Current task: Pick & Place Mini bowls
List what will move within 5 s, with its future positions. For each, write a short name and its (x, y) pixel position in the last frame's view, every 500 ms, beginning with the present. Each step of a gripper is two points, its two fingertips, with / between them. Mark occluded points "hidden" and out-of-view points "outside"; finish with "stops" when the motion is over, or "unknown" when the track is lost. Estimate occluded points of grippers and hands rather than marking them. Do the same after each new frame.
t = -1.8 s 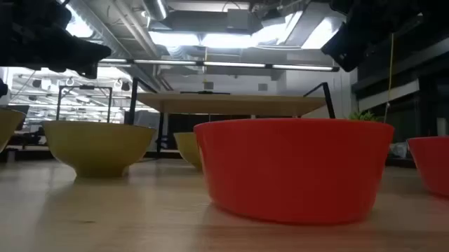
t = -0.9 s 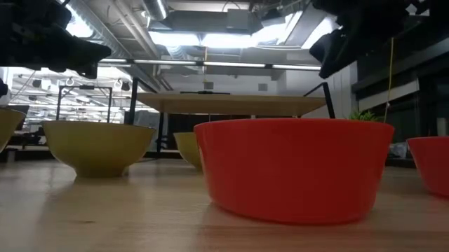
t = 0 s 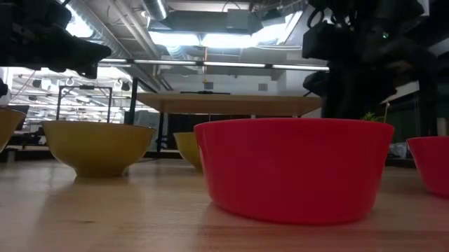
red mini bowl: hidden hidden hidden hidden (294, 106) (285, 66) (273, 31) (265, 23) (272, 42) (276, 55) (276, 72)
robot's right gripper: (327, 135)/(314, 134) (330, 153)/(317, 150) (328, 158)/(321, 156) (322, 155)/(321, 154) (303, 109)/(303, 109) (291, 48)/(291, 48) (279, 5)/(279, 6) (267, 4)/(267, 4) (272, 32)/(272, 32) (276, 47)/(276, 47) (275, 69)/(274, 69)

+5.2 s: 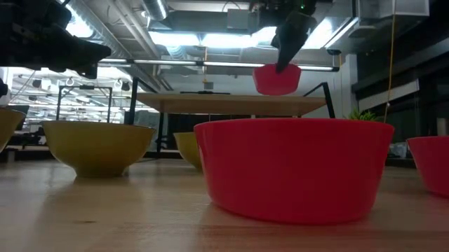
red mini bowl: (276, 79) (276, 86) (276, 87) (275, 90) stops
robot's right gripper: (275, 73)/(275, 73) (273, 81)/(273, 81) (271, 83)/(271, 83) (270, 89)/(270, 90) (271, 85)/(271, 86) (274, 71)/(274, 72) (279, 43)/(277, 45) (283, 14)/(278, 19) outside outside outside

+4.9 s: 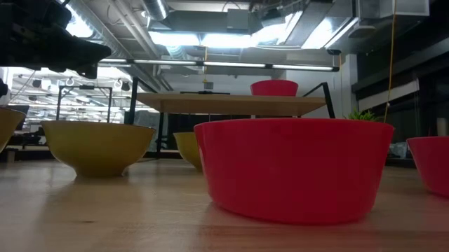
red mini bowl: (448, 167) (448, 167) (448, 167) (448, 167) (448, 167) (447, 167) (446, 167) (445, 167) (441, 137) (436, 100) (402, 41)

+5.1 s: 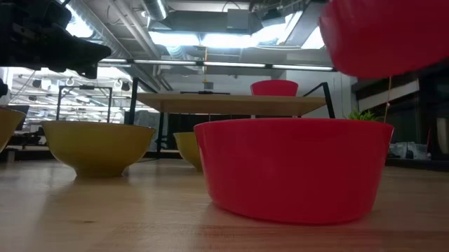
red mini bowl: (396, 29) (373, 12) (357, 1) (320, 1) (282, 0) (252, 0) (246, 12) (246, 31) (251, 42) (255, 52) (267, 59)
robot's right gripper: outside outside outside outside outside outside (256, 4)/(256, 4) (253, 29)/(253, 29) (256, 42)/(256, 42) (259, 50)/(259, 50) (270, 56)/(270, 56)

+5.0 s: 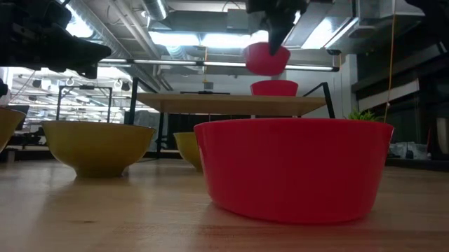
red mini bowl: (267, 59) (269, 58) (274, 64) (276, 64) (278, 66) (277, 71) (275, 73) (274, 74) (274, 76) stops
robot's right gripper: (270, 56)/(270, 56) (271, 56)/(271, 56) (277, 62)/(277, 62) (280, 62)/(280, 62) (281, 65)/(281, 65) (281, 69)/(281, 69) (279, 70)/(279, 70) (278, 72)/(277, 72) stops

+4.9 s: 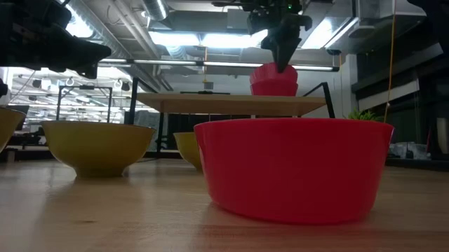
robot's right gripper: (278, 75)/(276, 75) (279, 74)/(276, 75) (279, 64)/(275, 65) (279, 65)/(277, 66) (278, 65)/(277, 65) (279, 65)/(276, 66) (277, 66)/(274, 67) (276, 68)/(276, 68) (276, 68)/(276, 68) (275, 75)/(275, 75) (275, 76)/(274, 76)

